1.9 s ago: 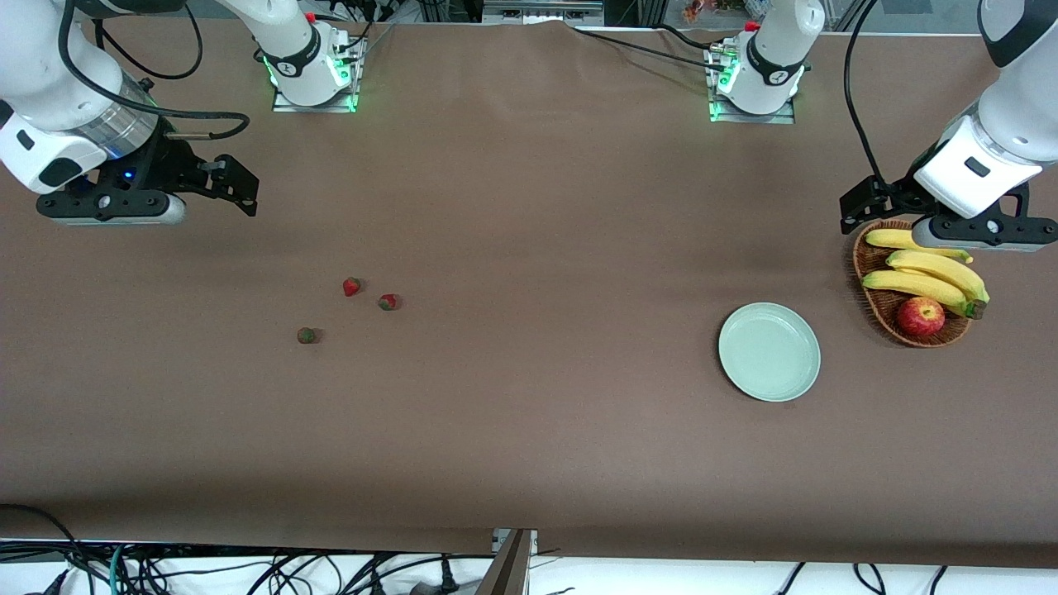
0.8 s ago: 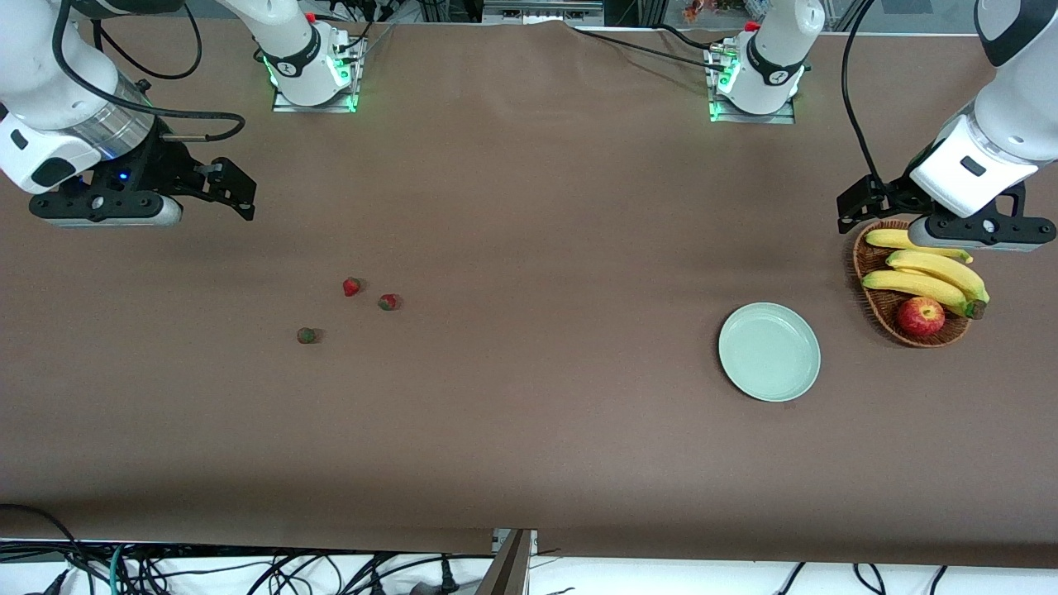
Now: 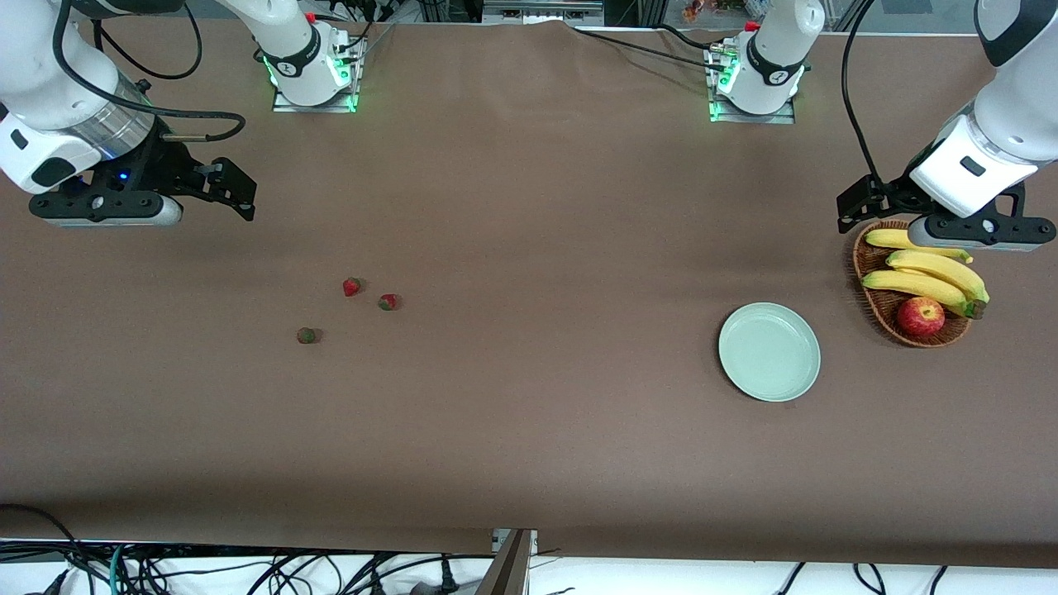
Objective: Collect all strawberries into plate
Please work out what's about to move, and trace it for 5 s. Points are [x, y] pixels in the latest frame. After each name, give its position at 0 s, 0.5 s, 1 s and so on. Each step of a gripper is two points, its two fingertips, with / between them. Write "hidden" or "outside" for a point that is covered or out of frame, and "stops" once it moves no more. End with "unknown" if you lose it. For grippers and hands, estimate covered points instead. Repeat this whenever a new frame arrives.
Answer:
red strawberry: [352, 286] [352, 286] [352, 286] [352, 286] [352, 286] [350, 287] [348, 289] [377, 297] [461, 299] hidden [602, 304]
robot's right gripper: [183, 217]/[249, 217] [195, 222]/[259, 221] [275, 268]/[329, 260] [314, 294]/[358, 289] [323, 291]/[363, 287] [333, 289]/[362, 286] [341, 292]/[356, 291] [358, 304]/[375, 302] [474, 306]/[492, 306] [589, 282]/[604, 284] [598, 276]/[619, 281]

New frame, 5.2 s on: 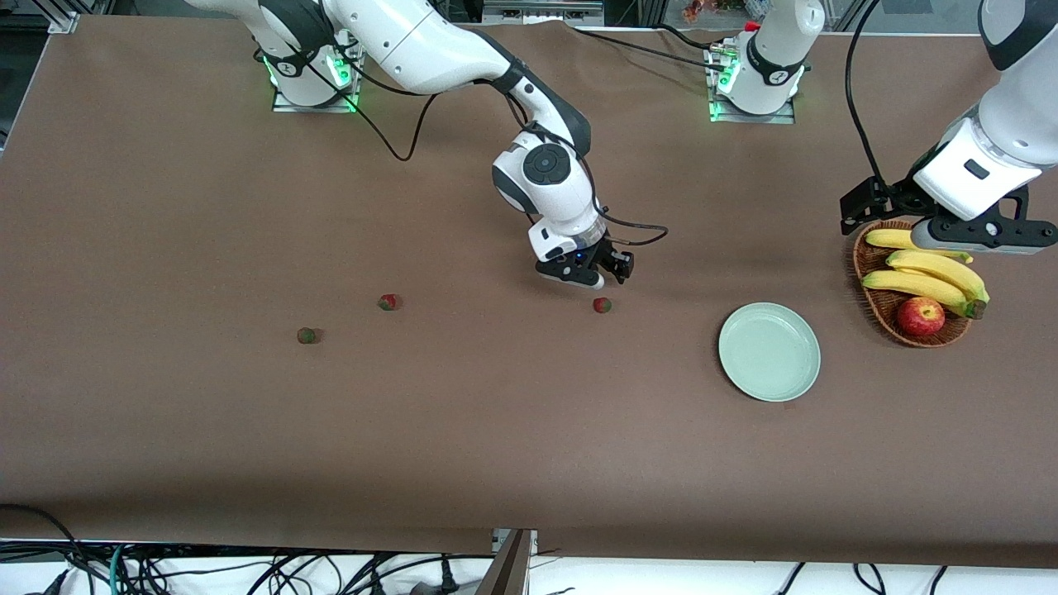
red and green strawberry: [388, 301] [388, 301] hidden hidden hidden hidden hidden [592, 276] [596, 292] [603, 324] [605, 332]
robot's left gripper: [845, 228]/[910, 232] [800, 239]/[859, 246] [663, 292]/[711, 299] [575, 305]/[617, 311] [575, 308]/[603, 312] [581, 312]/[595, 314] [664, 323]/[679, 328] [752, 337]/[765, 346] [756, 343]/[767, 353] [747, 332]/[777, 361] [685, 311]/[727, 332]
robot's right gripper: [596, 274]/[621, 280] [512, 301]/[543, 306] [393, 318]/[426, 316] [366, 315]/[397, 312] [371, 303]/[397, 302] [394, 301]/[409, 301] [480, 287]/[494, 290] [576, 271]/[589, 275] [550, 276]/[579, 286] [406, 307]/[440, 307] [300, 326]/[333, 319]

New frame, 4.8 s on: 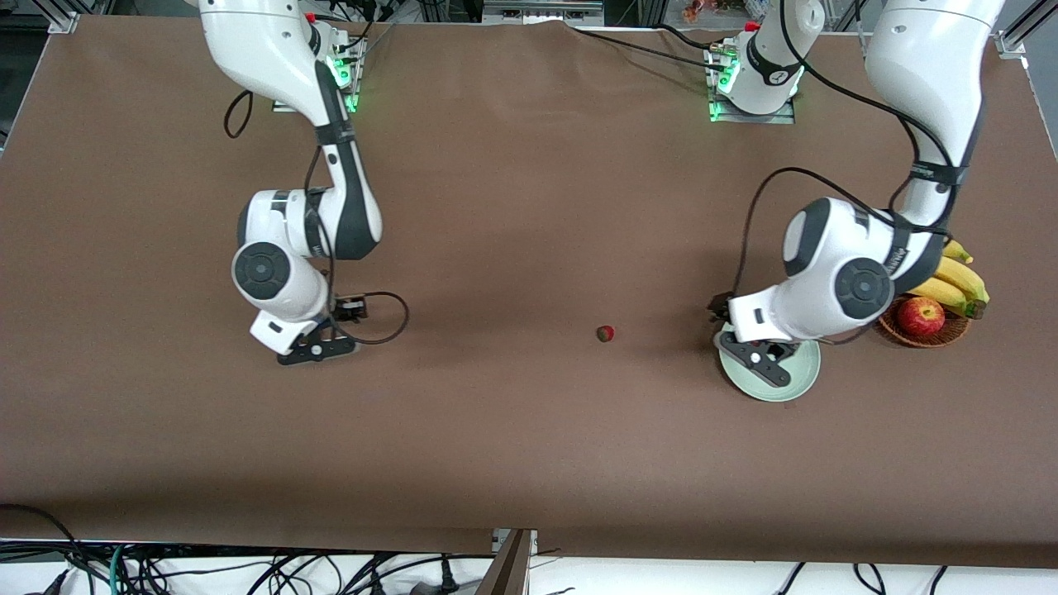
red and green strawberry: [605, 332] [605, 332] hidden hidden hidden hidden hidden hidden hidden [793, 367] [793, 367]
robot's left gripper: [714, 318]/[754, 346] [617, 311]/[661, 326] [590, 324]/[629, 340] [604, 332]/[618, 338] [677, 331]/[691, 339] [769, 348]/[781, 360] [783, 349]/[800, 369] [735, 337]/[768, 373] [637, 317]/[678, 340] [571, 318]/[613, 331] [538, 308]/[581, 312]
robot's right gripper: [321, 325]/[354, 319] [281, 329]/[312, 321] [295, 334]/[314, 329] [310, 339]/[323, 335] [373, 346]/[387, 343] [519, 324]/[532, 326] [563, 302]/[579, 306] [489, 304]/[528, 314] [395, 294]/[446, 301] [307, 231]/[363, 234] [206, 181]/[268, 178]

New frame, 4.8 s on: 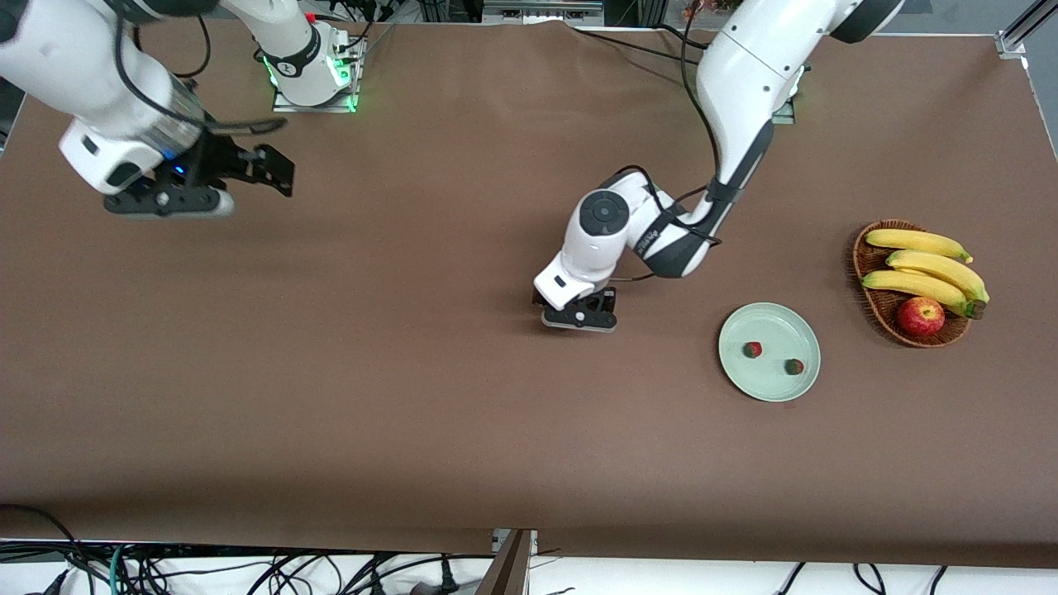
robot's left gripper: [548, 309]/[591, 314] [534, 318]/[572, 320] [546, 332]/[558, 333] [582, 333]/[594, 335] [679, 337]/[691, 344] [749, 348]/[759, 357] [731, 347]/[742, 358] [725, 337]/[759, 370] [736, 328]/[780, 359] [811, 279]/[878, 292] [869, 234]/[934, 235]
robot's right gripper: [231, 196]/[291, 195] [184, 179]/[247, 176] [178, 182]/[242, 179] [159, 186]/[223, 186] [145, 186]/[212, 185] [141, 180]/[206, 180] [150, 184]/[215, 183] [156, 204]/[221, 204] [162, 213]/[226, 213] stops

